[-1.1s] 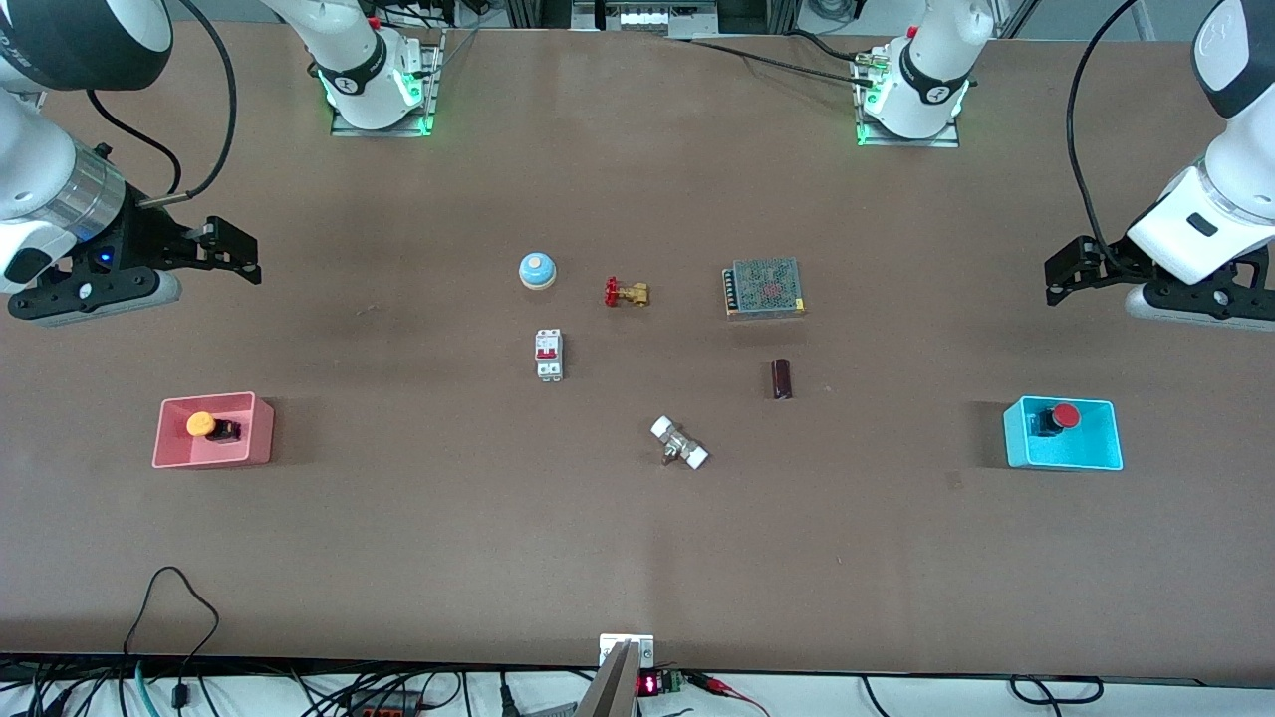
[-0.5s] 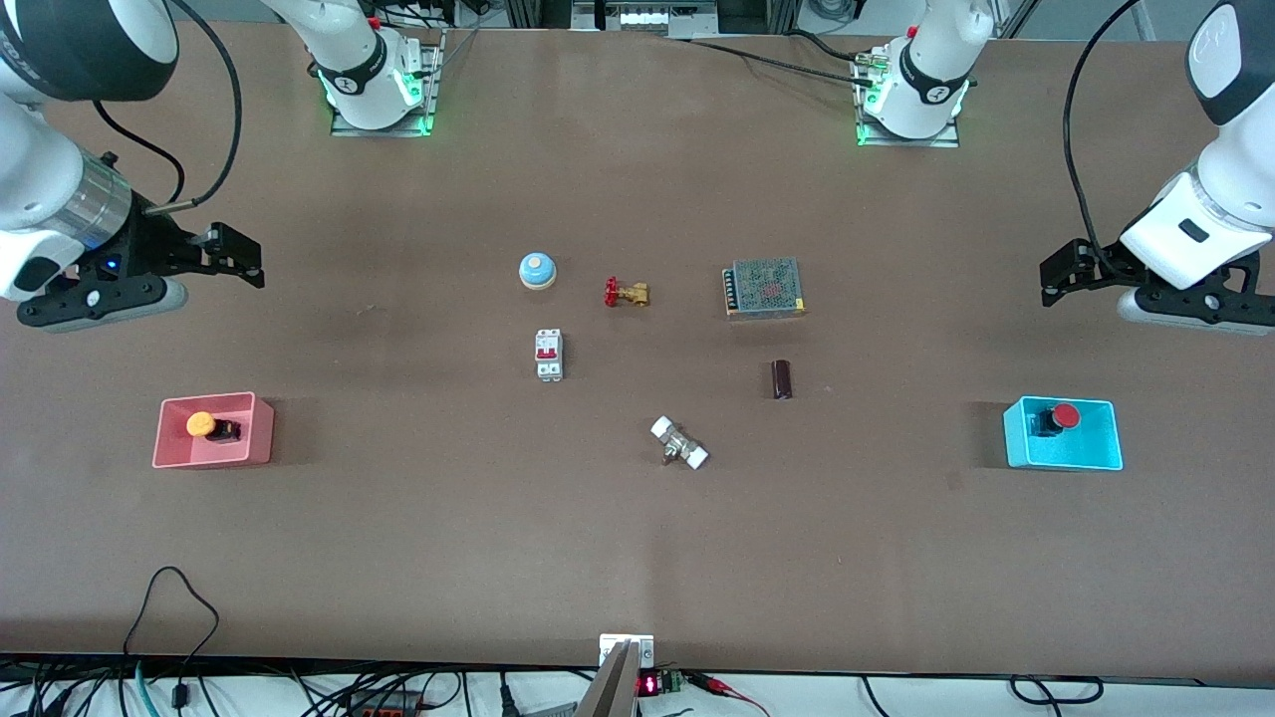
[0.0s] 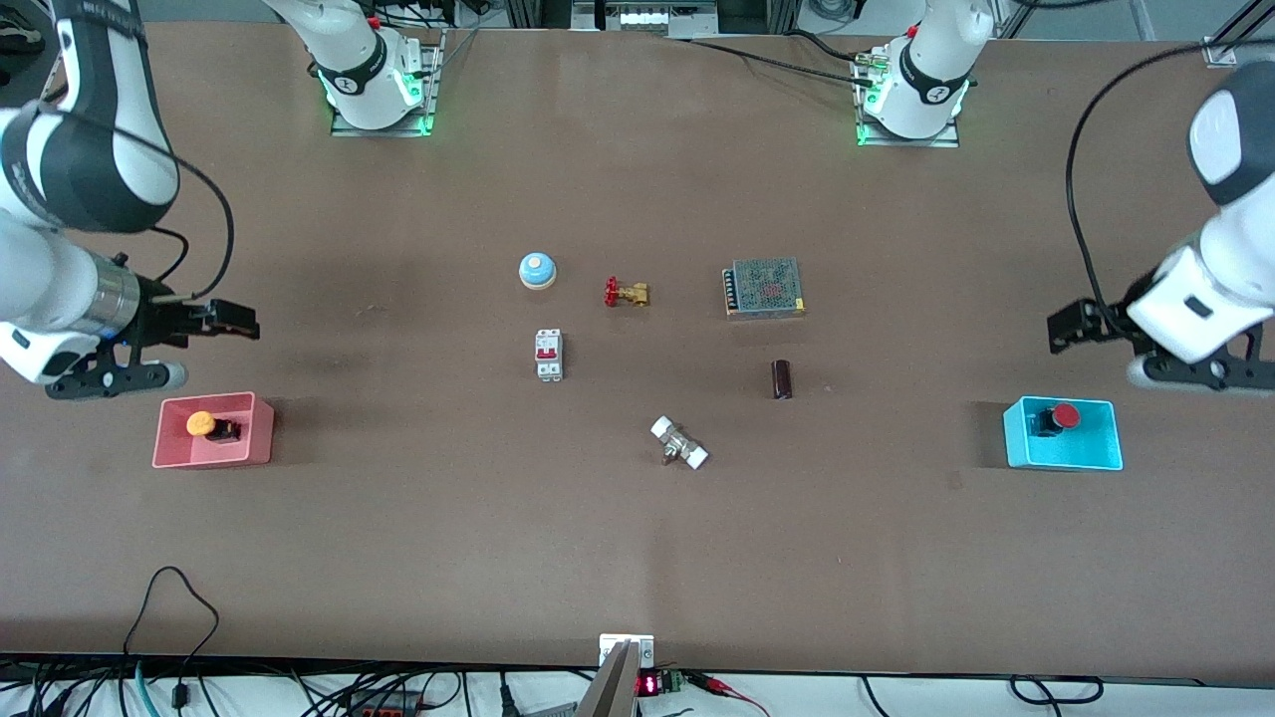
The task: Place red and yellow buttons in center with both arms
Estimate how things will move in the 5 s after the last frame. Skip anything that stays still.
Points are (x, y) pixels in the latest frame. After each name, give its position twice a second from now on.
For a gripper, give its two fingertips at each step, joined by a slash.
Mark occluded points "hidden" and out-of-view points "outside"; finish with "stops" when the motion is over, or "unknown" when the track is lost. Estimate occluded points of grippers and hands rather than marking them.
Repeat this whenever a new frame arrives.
yellow push button: (211, 426) (211, 426) (211, 426) (211, 426) (211, 426) (211, 426) (211, 426) (211, 426) (211, 426) (221, 395) (369, 382)
red push button: (1058, 418) (1058, 418) (1058, 418) (1077, 420) (1097, 422) (1004, 402) (893, 378) (865, 370) stops
left gripper: (257, 337)/(253, 315) (242, 386)/(240, 361) (227, 436)/(227, 406) (225, 436)/(225, 408) (223, 436)/(223, 410) (223, 436)/(223, 411) (223, 436)/(223, 412) (225, 436)/(223, 414) (225, 438)/(223, 416) (240, 404)/(239, 380) (385, 392)/(385, 370)
right gripper: (1054, 351)/(1052, 325) (1051, 391)/(1050, 366) (1048, 432)/(1048, 408) (1066, 433)/(1066, 410) (1085, 434)/(1085, 412) (994, 414)/(994, 393) (884, 390)/(884, 370) (853, 384)/(853, 363) (924, 388)/(921, 366) (994, 363)/(993, 337) (1046, 343)/(1044, 313)

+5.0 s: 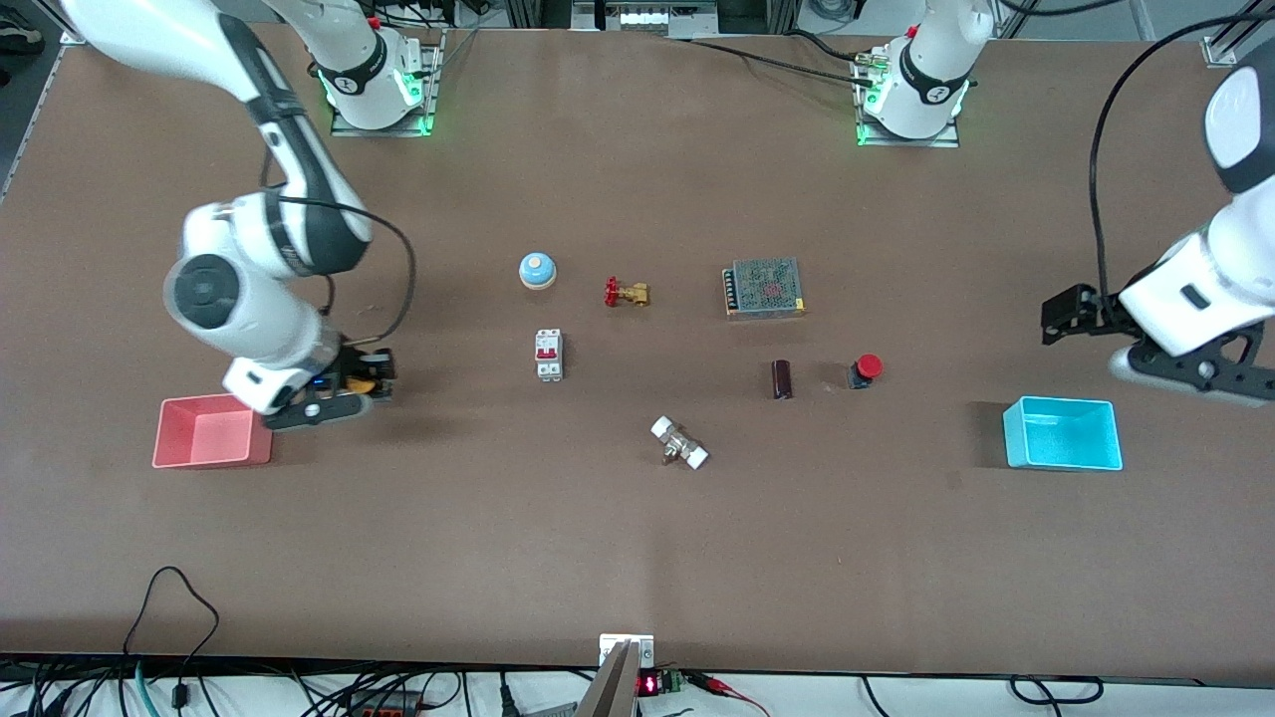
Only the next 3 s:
yellow push button: (369, 382) (412, 382) stops
left gripper: (385, 392)/(385, 370) (425, 392)/(425, 370) (431, 392)/(431, 370) (432, 392)/(432, 370) (388, 371)/(387, 348) (325, 341)/(324, 316) (263, 311)/(261, 284)
right gripper: (1046, 343)/(1044, 313) (1056, 318)/(1054, 288) stops

